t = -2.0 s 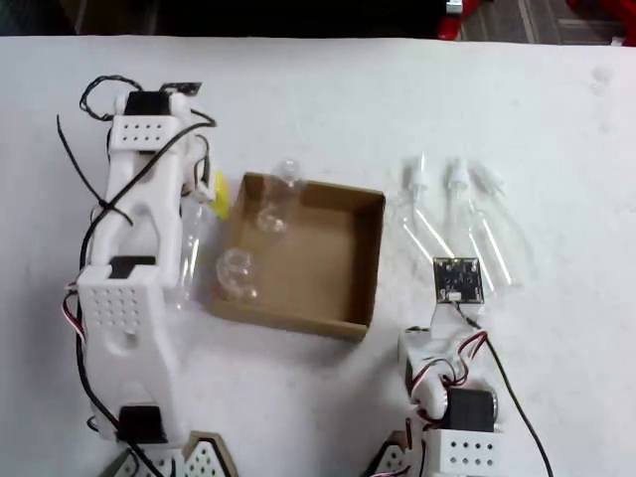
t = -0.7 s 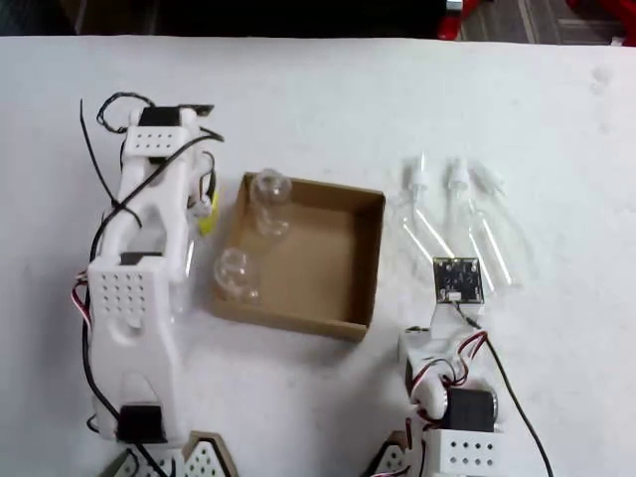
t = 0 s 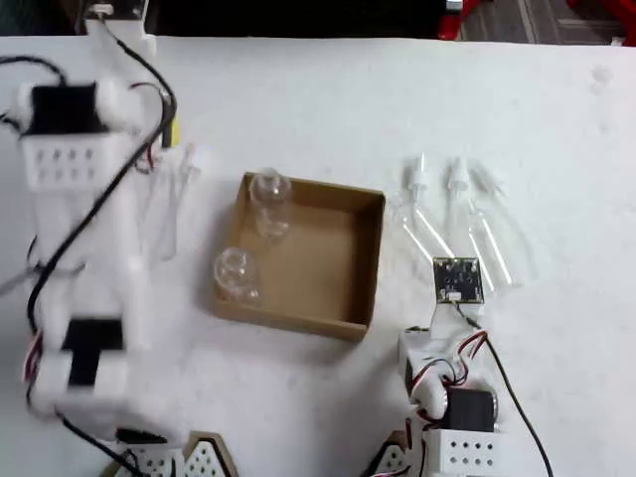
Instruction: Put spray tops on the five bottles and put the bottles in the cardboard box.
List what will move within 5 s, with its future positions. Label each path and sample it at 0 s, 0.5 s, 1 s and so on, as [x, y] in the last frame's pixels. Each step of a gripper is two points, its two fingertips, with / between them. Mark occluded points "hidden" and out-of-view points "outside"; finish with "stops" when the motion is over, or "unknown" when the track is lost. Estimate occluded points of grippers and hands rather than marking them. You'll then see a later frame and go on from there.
clear plastic bottle: [162, 204] [210, 211] [257, 219] [305, 227] [300, 236] [300, 234] [303, 233] [302, 235] [301, 237] [306, 238] [306, 238]
left gripper: [149, 127]/[174, 123] [203, 146]/[228, 146] [258, 165]/[283, 170] [312, 184]/[337, 193] [308, 197]/[331, 208] [305, 194]/[328, 204] [306, 190]/[332, 200] [303, 187]/[336, 198] [300, 183]/[341, 196] [224, 184]/[269, 190] [127, 228]/[169, 219]

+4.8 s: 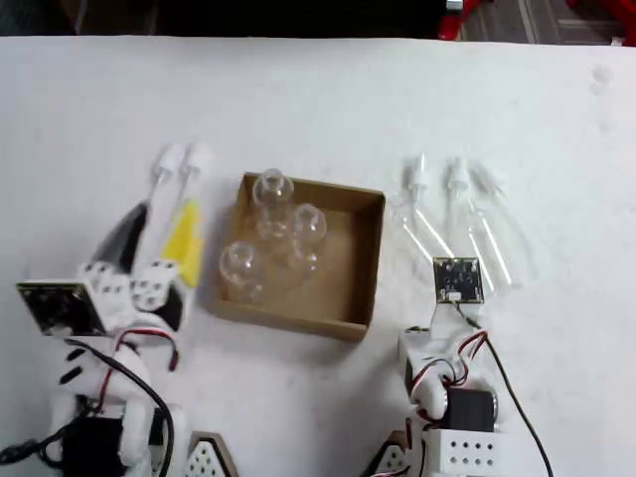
clear plastic bottle: [272, 204] [272, 204] [272, 204] [272, 204] [272, 204] [272, 204] [272, 204] [272, 204] [266, 205] [255, 207] [254, 208]
left gripper: [146, 203]/[192, 199] [97, 265]/[135, 248] [106, 266]/[143, 256] stops
right gripper: [429, 329]/[442, 329] [429, 329]/[442, 329] [394, 314]/[407, 313] [395, 285]/[437, 268] [400, 279]/[440, 263] [407, 264]/[447, 250] [407, 241]/[447, 229] [409, 234]/[450, 224] [402, 224]/[442, 214] [363, 212]/[402, 200] [306, 206]/[342, 190]

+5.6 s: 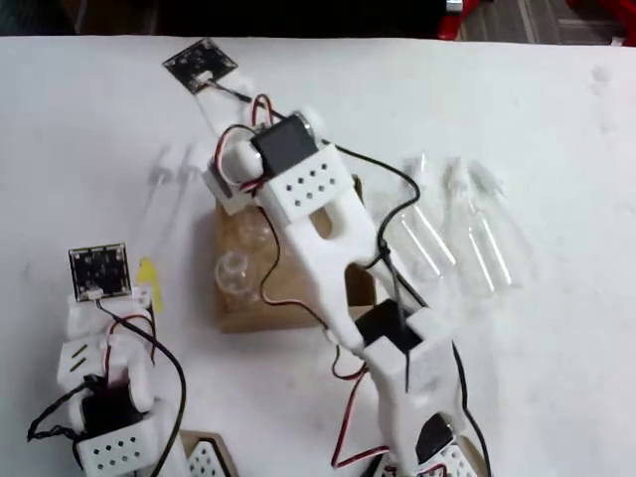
clear plastic bottle: [253, 210] [250, 209] [248, 208] [240, 204] stops
right gripper: [238, 199]/[271, 177] [241, 202]/[273, 180] [243, 205]/[275, 184] [235, 197]/[267, 175] [228, 195]/[261, 173] [229, 184]/[262, 163] [361, 140]/[402, 124] [494, 149]/[536, 142] [450, 176]/[491, 165] [406, 192]/[444, 177] [392, 198]/[429, 181]

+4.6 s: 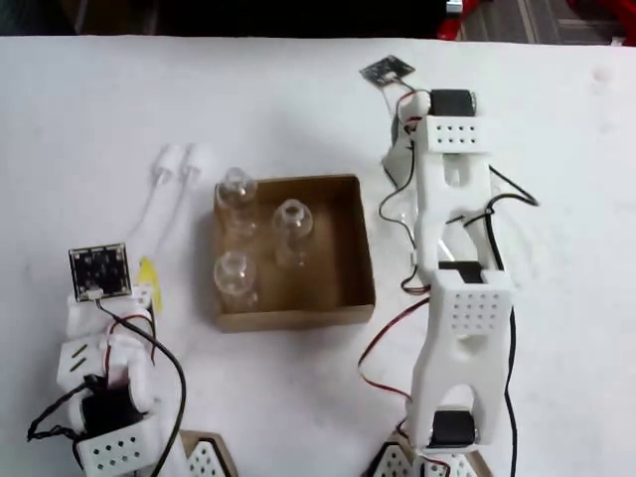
clear plastic bottle: [421, 238] [421, 238] [423, 237] [422, 236] [432, 197] [423, 169] [396, 165] [369, 162] [359, 166] [354, 172] [348, 179]
right gripper: [399, 195]/[437, 179] [390, 199]/[427, 182] [387, 208]/[423, 190] [391, 213]/[417, 198] [406, 170]/[426, 158] [396, 138]/[416, 127] [364, 132]/[384, 122] [332, 126]/[352, 116] [326, 131]/[347, 122] [327, 139]/[348, 131] [327, 146]/[349, 140]

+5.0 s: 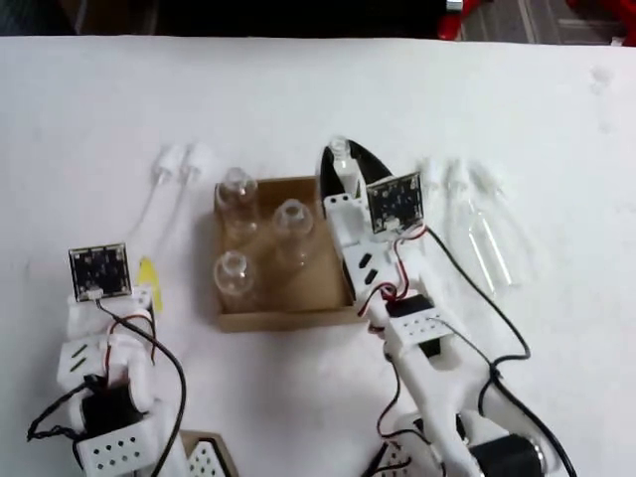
clear plastic bottle: [348, 179] [344, 186] [341, 191] [340, 195] [339, 199] stops
right gripper: [327, 146]/[349, 140] [325, 155]/[346, 149] [329, 157]/[351, 151] [340, 150]/[366, 142] [352, 143]/[381, 133] [400, 151]/[432, 145] [502, 184]/[535, 187] [511, 223]/[541, 230] [491, 214]/[525, 218] [473, 197]/[512, 193] [460, 198]/[499, 187]

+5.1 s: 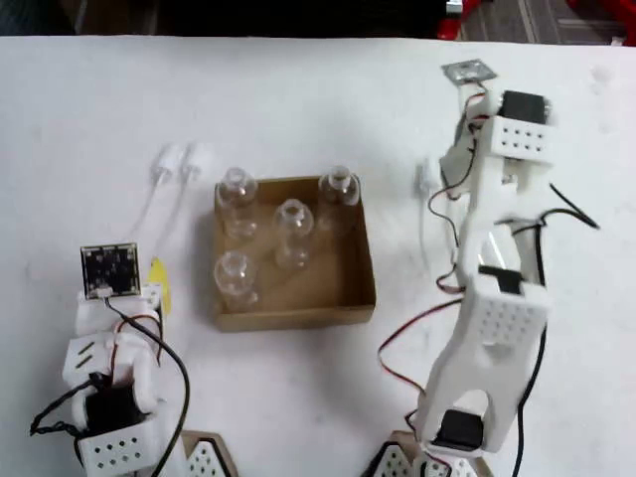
clear plastic bottle: [488, 248] [492, 248] [491, 248] [490, 248] [491, 250] [496, 232] [503, 202] [456, 210] [396, 228] [355, 257] [358, 273]
right gripper: [457, 199]/[496, 187] [454, 213]/[492, 201] [470, 208]/[507, 198] [466, 215]/[503, 204] [461, 223]/[491, 212] [469, 205]/[493, 195] [481, 172]/[503, 163] [430, 173]/[450, 167] [365, 183]/[381, 180] [323, 214]/[335, 208] [328, 232]/[339, 227]

